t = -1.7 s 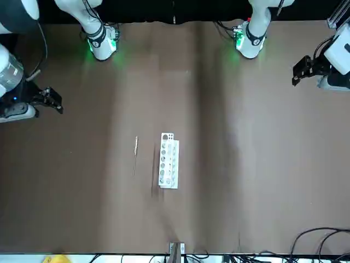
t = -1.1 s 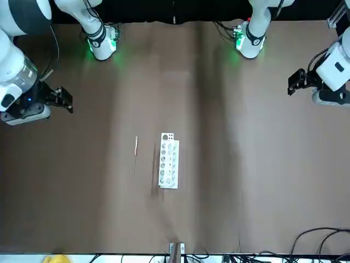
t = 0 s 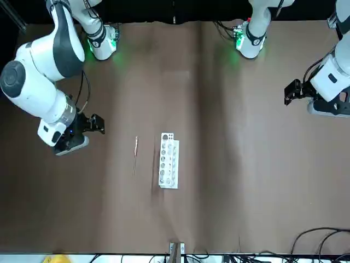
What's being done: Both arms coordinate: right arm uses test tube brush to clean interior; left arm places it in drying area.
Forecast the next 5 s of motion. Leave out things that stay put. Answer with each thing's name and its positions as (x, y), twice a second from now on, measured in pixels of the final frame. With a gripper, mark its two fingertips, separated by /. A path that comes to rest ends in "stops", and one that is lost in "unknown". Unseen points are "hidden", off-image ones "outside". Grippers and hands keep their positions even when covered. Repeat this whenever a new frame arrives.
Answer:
left gripper: (104, 134)/(97, 131) (104, 134)/(97, 132) (125, 143)/(118, 142) (138, 156)/(131, 156) (141, 166)/(132, 166) (141, 165)/(133, 165) (141, 164)/(134, 164) (139, 164)/(135, 164) (137, 164)/(135, 164) (136, 162)/(134, 162) (134, 160)/(133, 160)
right gripper: (286, 105)/(312, 105) (287, 106)/(313, 106) (288, 108)/(313, 108) (286, 110)/(312, 110) (285, 113)/(311, 113) (284, 114)/(310, 114) (284, 114)/(310, 114) (285, 114)/(310, 114) (285, 113)/(311, 113) (284, 112)/(310, 112) (283, 111)/(309, 111)

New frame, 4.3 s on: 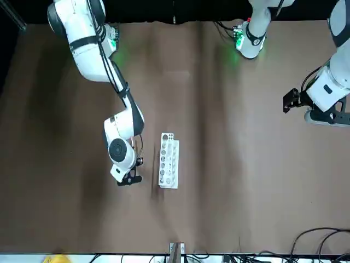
thin test tube brush: (134, 155) hidden hidden hidden (145, 163) (154, 164) (158, 164) (161, 159) stops
left gripper: (136, 163)/(134, 163) (135, 161)/(133, 161) (134, 159)/(132, 159) (135, 159)/(134, 159) (146, 164)/(146, 165) (155, 164)/(155, 166) (159, 163)/(159, 165) (162, 158)/(162, 160) (164, 156)/(164, 159) (164, 157)/(164, 159) (163, 159)/(163, 162)
right gripper: (285, 113)/(311, 113) (284, 111)/(309, 112) (283, 110)/(308, 111) (281, 108)/(307, 110) (280, 109)/(305, 110) (279, 110)/(304, 111) (277, 111)/(302, 113) (277, 113)/(301, 115) stops

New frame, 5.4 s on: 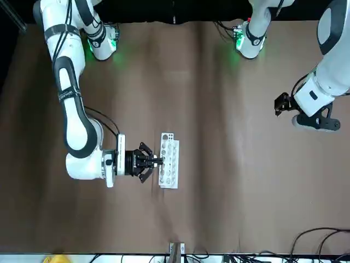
thin test tube brush: (162, 162) (162, 163) (161, 164) (161, 164) (161, 164) (162, 165) (162, 166) (162, 167) stops
left gripper: (163, 161)/(163, 163) (163, 161)/(163, 164) (162, 162)/(162, 164) (162, 163)/(162, 165) (162, 163)/(162, 165) (163, 164)/(163, 166) (163, 164)/(163, 167) (163, 166)/(163, 168) stops
right gripper: (277, 116)/(301, 118) (277, 116)/(301, 119) (277, 117)/(301, 119) (277, 117)/(301, 119) (276, 117)/(301, 119) (276, 118)/(301, 120) (276, 118)/(300, 121) (275, 119)/(300, 121) (275, 120)/(299, 122) (273, 119)/(296, 125) (270, 116)/(291, 128)

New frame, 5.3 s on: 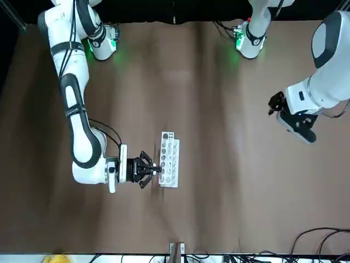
thin test tube brush: (161, 169) (159, 164) (154, 164) (143, 171) (128, 175) (119, 169) (120, 165) (132, 162) (131, 163) stops
left gripper: (162, 168)/(162, 170) (160, 163)/(160, 165) (155, 163)/(155, 165) (144, 170)/(144, 172) (130, 175)/(130, 178) (122, 177)/(122, 179) (123, 173)/(122, 175) (133, 172)/(131, 172) (132, 172)/(130, 172) (129, 172)/(127, 172) (128, 170)/(125, 171)
right gripper: (269, 115)/(289, 130) (248, 120)/(258, 144) (225, 131)/(226, 160) (190, 147)/(190, 174) (175, 161)/(178, 186) (169, 164)/(172, 188) (164, 161)/(166, 184) (160, 160)/(161, 180) (161, 162)/(162, 180) (161, 164)/(162, 183) (160, 165)/(162, 183)

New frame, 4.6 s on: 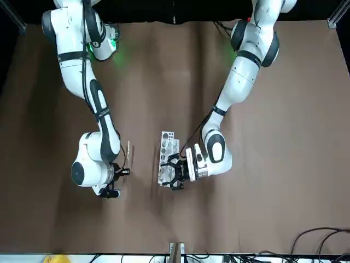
left gripper: (129, 172)/(126, 172) (128, 170)/(125, 171) (128, 168)/(123, 169) (110, 148)/(105, 150) (90, 123)/(86, 124) (75, 100)/(71, 99) (63, 81)/(58, 77) (63, 81)/(58, 77) (62, 81)/(58, 77) (61, 83)/(56, 80) (58, 86)/(53, 82)
right gripper: (161, 165)/(162, 184) (160, 165)/(162, 182) (159, 165)/(161, 181) (158, 166)/(159, 179) (159, 167)/(160, 179) (158, 166)/(159, 179) (156, 165)/(157, 179) stops

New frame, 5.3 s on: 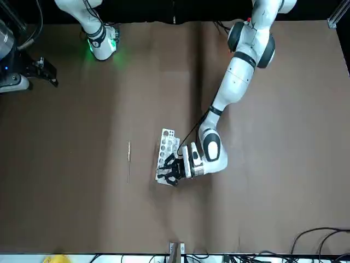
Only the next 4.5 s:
white test tube rack: (168, 157) (168, 158) (168, 160) (167, 163) stops
clear glass test tube: (160, 170) (161, 171) (160, 173) (159, 174) (161, 176) (164, 179) (168, 181) (173, 181) (178, 178) (179, 174)
right gripper: (159, 168)/(157, 176) (159, 169)/(158, 177) (159, 171)/(157, 178) (157, 172)/(156, 179) (159, 174)/(158, 182) (162, 179)/(162, 187) (164, 183)/(166, 191) (170, 183)/(174, 190) (175, 180)/(179, 185) (176, 174)/(181, 179)

